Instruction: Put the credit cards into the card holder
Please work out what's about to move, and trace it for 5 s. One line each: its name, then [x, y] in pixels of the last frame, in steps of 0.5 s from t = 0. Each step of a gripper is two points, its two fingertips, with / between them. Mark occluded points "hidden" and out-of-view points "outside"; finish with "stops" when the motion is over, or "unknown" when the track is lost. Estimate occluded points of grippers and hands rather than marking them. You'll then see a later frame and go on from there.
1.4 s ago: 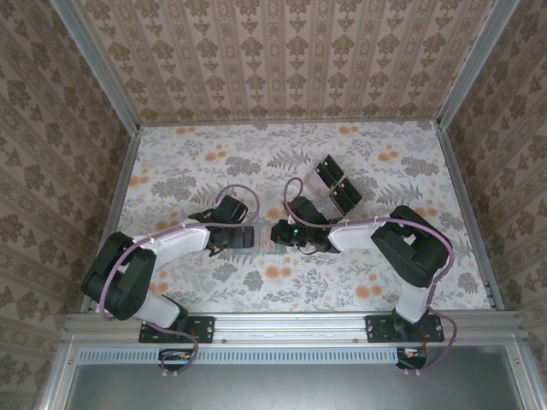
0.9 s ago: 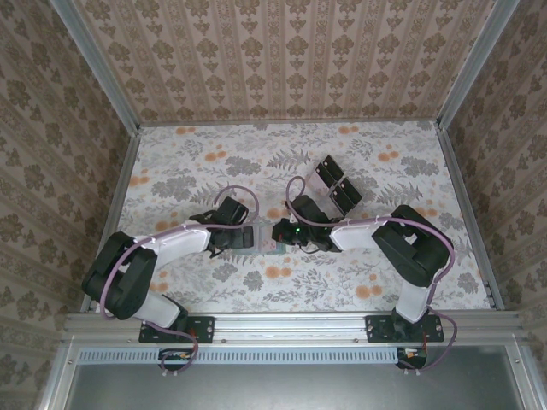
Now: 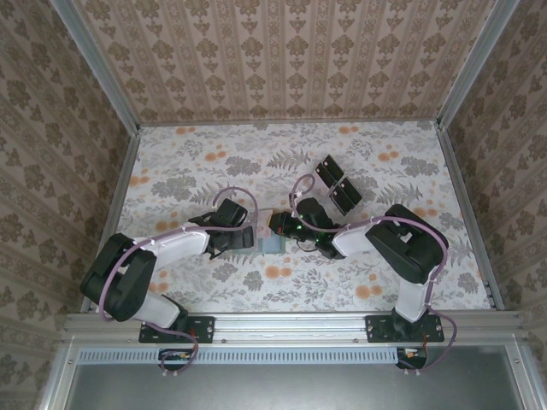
pink credit card: [266, 223] [266, 224] [267, 226] [267, 228] [265, 230] [263, 234] [262, 235] [259, 237] [255, 237] stops
robot's left gripper: [216, 239]/[245, 237] [216, 239]/[245, 237] [216, 239]/[245, 237] [216, 239]/[245, 237] [216, 239]/[245, 237] [216, 240]/[245, 237] [216, 240]/[245, 237] [216, 240]/[245, 237] [215, 239]/[244, 237] [201, 235]/[231, 229] [197, 246]/[226, 240]
robot's right gripper: [269, 221]/[269, 221] [271, 224]/[272, 225] [273, 225]/[273, 226] [271, 225]/[272, 225] [270, 228]/[270, 228] [267, 233]/[267, 234] [268, 236]/[269, 236] [264, 235]/[264, 235] [259, 235]/[259, 235] [253, 232]/[262, 235] [263, 235]/[265, 235]

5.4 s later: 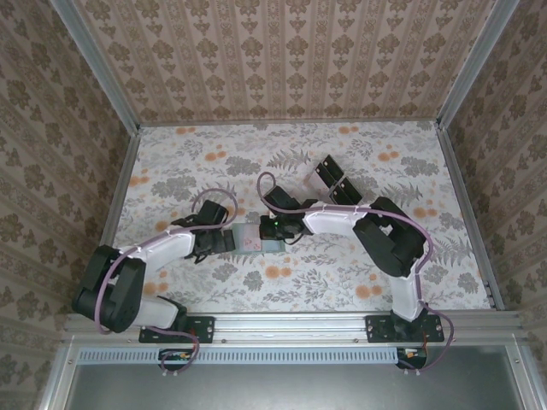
pink credit card: [252, 237] [249, 237] [248, 237] [247, 237] [247, 238] [244, 238] [241, 239] [239, 239] [241, 240] [245, 241] [246, 242]
robot's left gripper: [196, 249]/[225, 243] [196, 248]/[226, 243] [197, 248]/[226, 243] [197, 248]/[226, 243] [197, 248]/[226, 243] [197, 248]/[226, 243] [196, 248]/[226, 243] [187, 243]/[216, 235] [186, 244]/[215, 235] [191, 243]/[220, 234] [201, 240]/[230, 233]
robot's right gripper: [263, 234]/[264, 234] [258, 231]/[258, 231] [251, 235]/[252, 235] [255, 229]/[255, 229] [257, 232]/[258, 232] [252, 233]/[252, 233] [248, 234]/[248, 234] [255, 224]/[257, 224] [268, 231]/[271, 231] [268, 233]/[277, 232] [264, 227]/[275, 226]

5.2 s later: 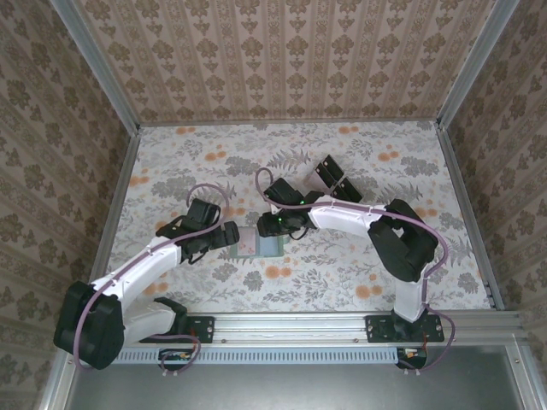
robot's left gripper: [203, 240]/[231, 233] [207, 242]/[236, 236] [223, 243]/[252, 242] [226, 245]/[255, 246] [230, 241]/[259, 242] [230, 244]/[259, 245] [227, 245]/[256, 245] stops
robot's right gripper: [263, 230]/[273, 228] [263, 235]/[276, 233] [257, 231]/[270, 232] [255, 230]/[267, 232] [254, 230]/[265, 233] [253, 230]/[265, 233] [261, 227]/[272, 230] [258, 231]/[270, 234] [257, 234]/[269, 237] stops

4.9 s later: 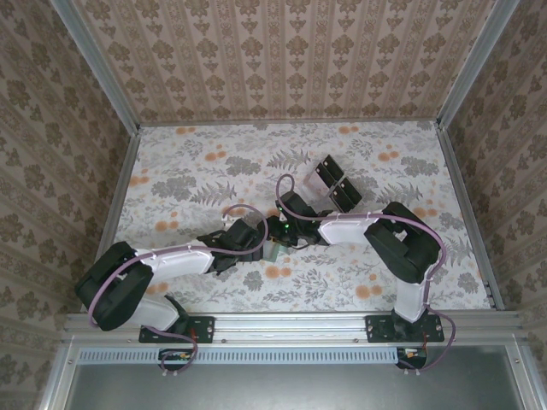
green card holder: [255, 241] [255, 241] [255, 241] [255, 241] [255, 241] [264, 236] [273, 231] stops
pink credit card: hidden hidden hidden hidden [245, 237] [255, 233] [263, 231] [263, 231] [263, 231] hidden hidden
robot's left gripper: [225, 246]/[254, 245] [225, 246]/[254, 245] [225, 245]/[254, 245] [215, 240]/[244, 237] [209, 245]/[239, 241] [210, 244]/[240, 240] [217, 242]/[246, 238] [220, 239]/[250, 235] [226, 238]/[256, 237] [234, 235]/[263, 235] [240, 235]/[269, 237]
robot's right gripper: [258, 235]/[269, 239] [257, 234]/[268, 241] [252, 232]/[263, 239] [247, 229]/[257, 235] [252, 245]/[264, 249] [270, 243]/[282, 243] [276, 228]/[289, 228] [278, 223]/[291, 223] [272, 227]/[284, 227] [267, 226]/[278, 228] [267, 226]/[278, 228]

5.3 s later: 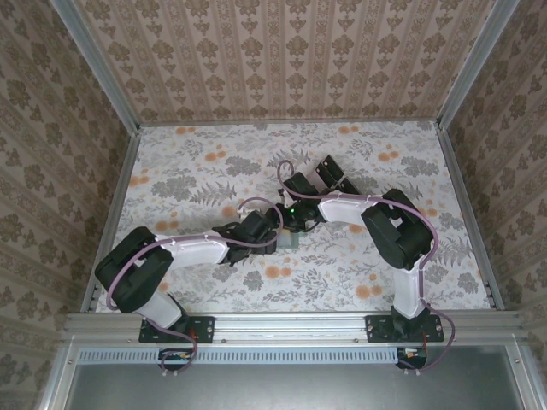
pink credit card: [318, 183] hidden [318, 183] [318, 183] [318, 183] hidden [318, 183] [318, 183] [318, 183] [318, 183] [303, 181]
robot's left gripper: [240, 237]/[268, 239] [240, 237]/[268, 238] [240, 237]/[268, 237] [236, 231]/[265, 231] [220, 235]/[250, 233] [217, 237]/[247, 234] [216, 238]/[245, 235] [216, 239]/[246, 235] [216, 238]/[246, 235] [216, 238]/[246, 234] [211, 236]/[241, 232]
robot's right gripper: [266, 225]/[278, 228] [271, 218]/[283, 222] [273, 222]/[285, 226] [258, 222]/[271, 225] [244, 225]/[257, 227] [258, 194]/[271, 193] [313, 179]/[324, 176] [317, 181]/[326, 178] [319, 180]/[321, 179] [318, 179]/[318, 179] [298, 177]/[298, 177]

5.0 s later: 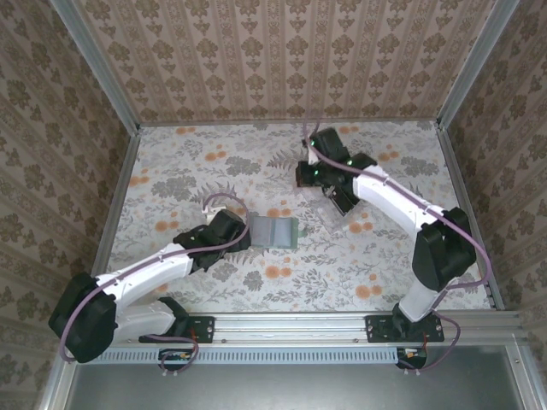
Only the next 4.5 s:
pink credit card: [303, 181] [277, 229] [286, 228] [290, 227] [289, 226] [287, 226] [284, 224] [282, 219] stops
robot's left gripper: [211, 236]/[241, 232] [207, 236]/[238, 231] [208, 235]/[239, 231] [226, 228]/[256, 227] [236, 227]/[265, 229] [230, 230]/[259, 231] stops
robot's right gripper: [298, 176]/[299, 176] [277, 219]/[277, 219] [288, 224]/[288, 224] [293, 220]/[293, 220] [290, 221]/[291, 222] [290, 222]/[290, 222] [286, 218]/[286, 218] stops

